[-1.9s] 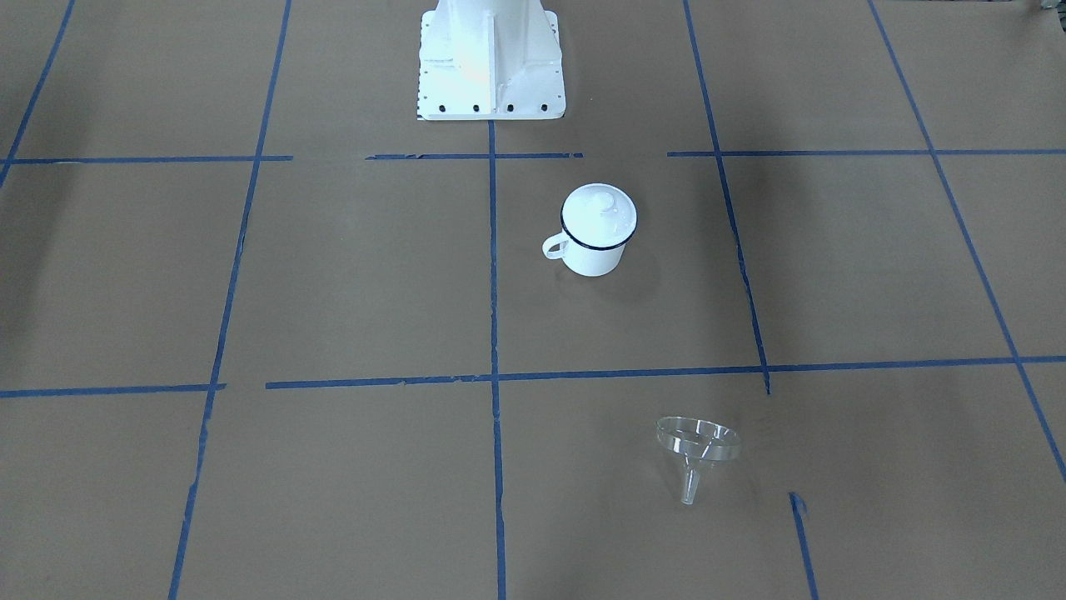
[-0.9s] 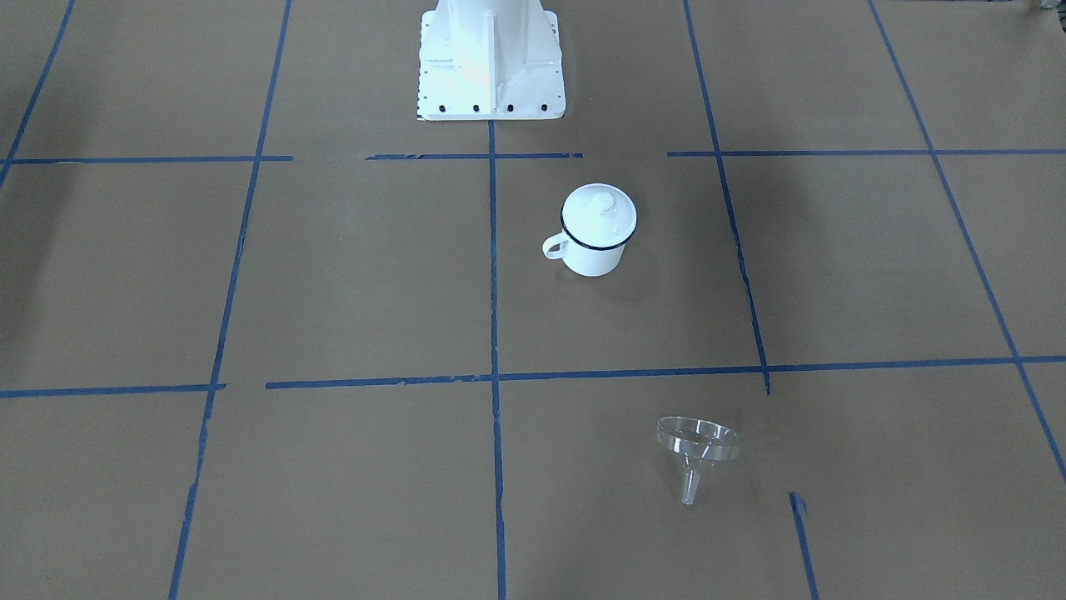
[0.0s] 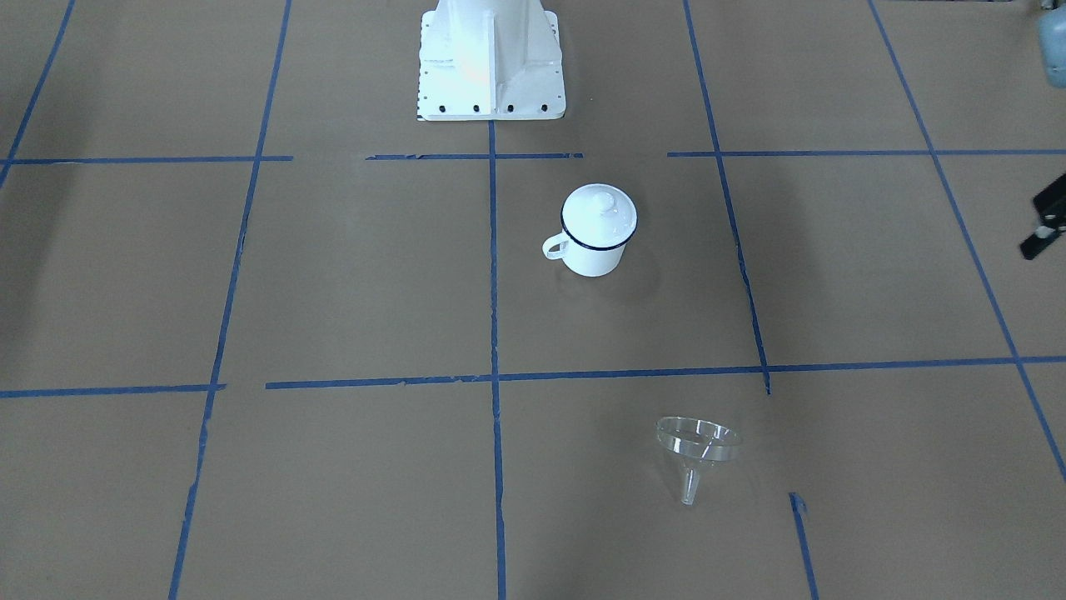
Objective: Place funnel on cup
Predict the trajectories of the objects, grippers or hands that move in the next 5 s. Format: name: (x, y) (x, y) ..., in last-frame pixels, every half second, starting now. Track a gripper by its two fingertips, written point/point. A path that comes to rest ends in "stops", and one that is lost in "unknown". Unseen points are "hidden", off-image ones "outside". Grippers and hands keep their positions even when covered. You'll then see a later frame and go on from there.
robot's left gripper: outside/(1033, 252) (854, 258)/(786, 241) (660, 210)/(598, 208) (627, 197)/(566, 202) (632, 203)/(573, 211) (637, 205)/(578, 213) (632, 208)/(582, 214) (614, 213)/(598, 215) (617, 212)/(596, 214) (633, 204)/(580, 210) (627, 199)/(576, 204)

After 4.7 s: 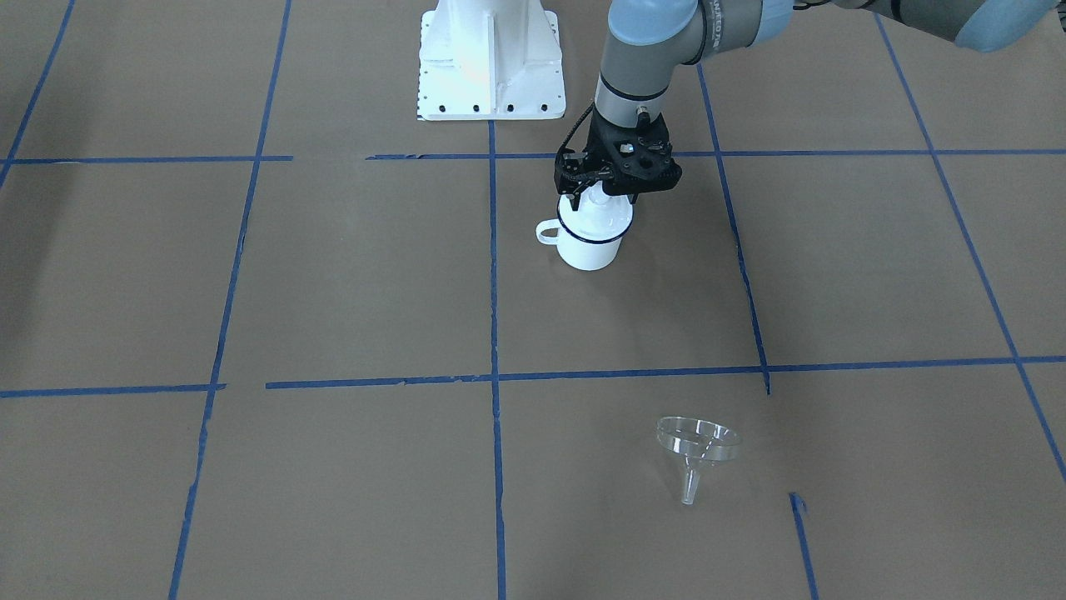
white round lid: (596, 210) (596, 210) (596, 210) (623, 193) (663, 168) (692, 164) (699, 199) (706, 235) stops
robot's left gripper: (630, 201)/(578, 207) (626, 198)/(576, 203) (617, 201)/(586, 204) (615, 201)/(593, 203) (652, 159)/(628, 160) (724, 157)/(701, 155) (730, 220)/(709, 218) (724, 231)/(704, 228) (721, 231)/(700, 228) (720, 226)/(664, 221) (679, 266)/(640, 278)

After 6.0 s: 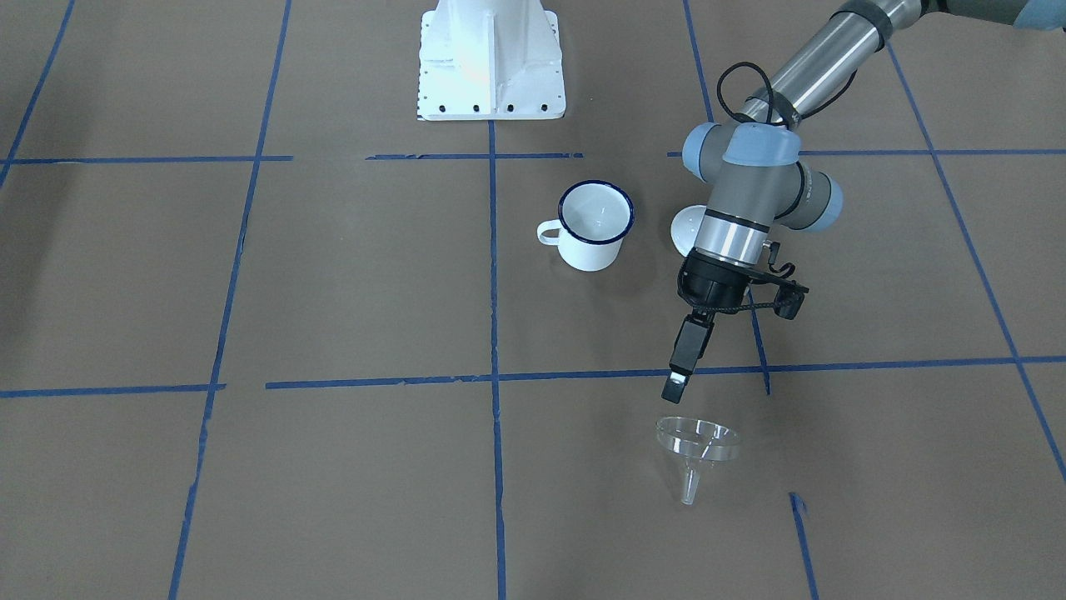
clear funnel: (696, 453) (696, 453) (699, 456) (704, 461) (683, 450) (663, 342) (644, 226) (627, 152) (615, 175) (602, 198) (602, 202)
robot's left gripper: (680, 383)/(670, 398) (706, 427)/(702, 446) (710, 444)/(708, 462) (706, 457)/(706, 459) (688, 448)/(688, 449) (621, 342)/(620, 343) (598, 195)/(596, 196) (595, 145)/(593, 146) (582, 176)/(580, 177) (571, 207)/(568, 208) (574, 213)/(572, 214)

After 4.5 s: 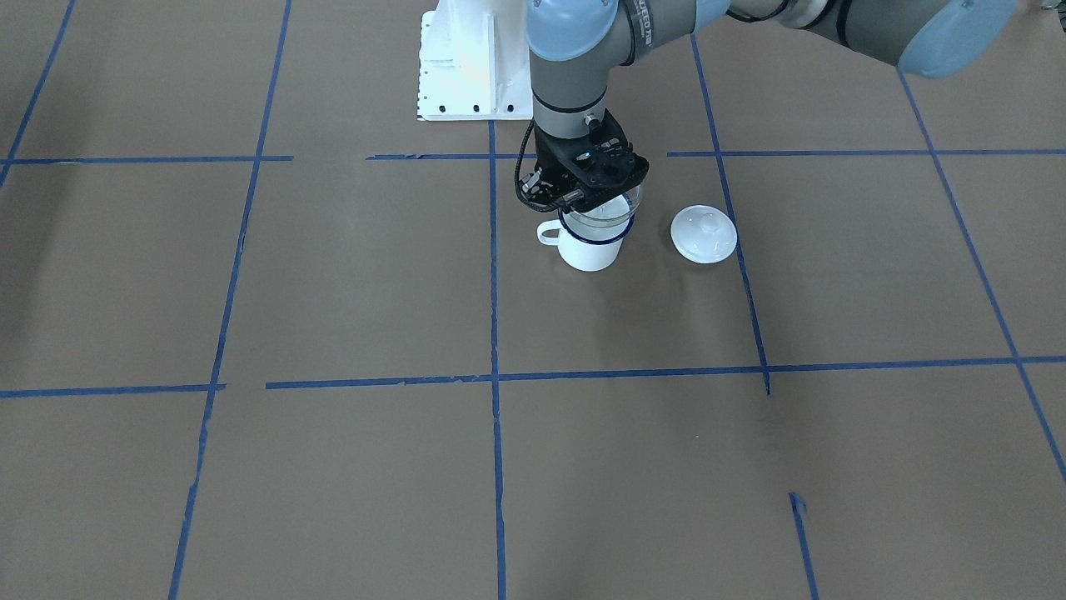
robot's left gripper: (571, 207)/(569, 208) (574, 214)/(572, 215) (575, 218)/(574, 219) (574, 219)/(569, 221) (587, 207)/(551, 223) (646, 177)/(584, 182) (822, 206)/(751, 200) outside/(1031, 226) outside outside outside

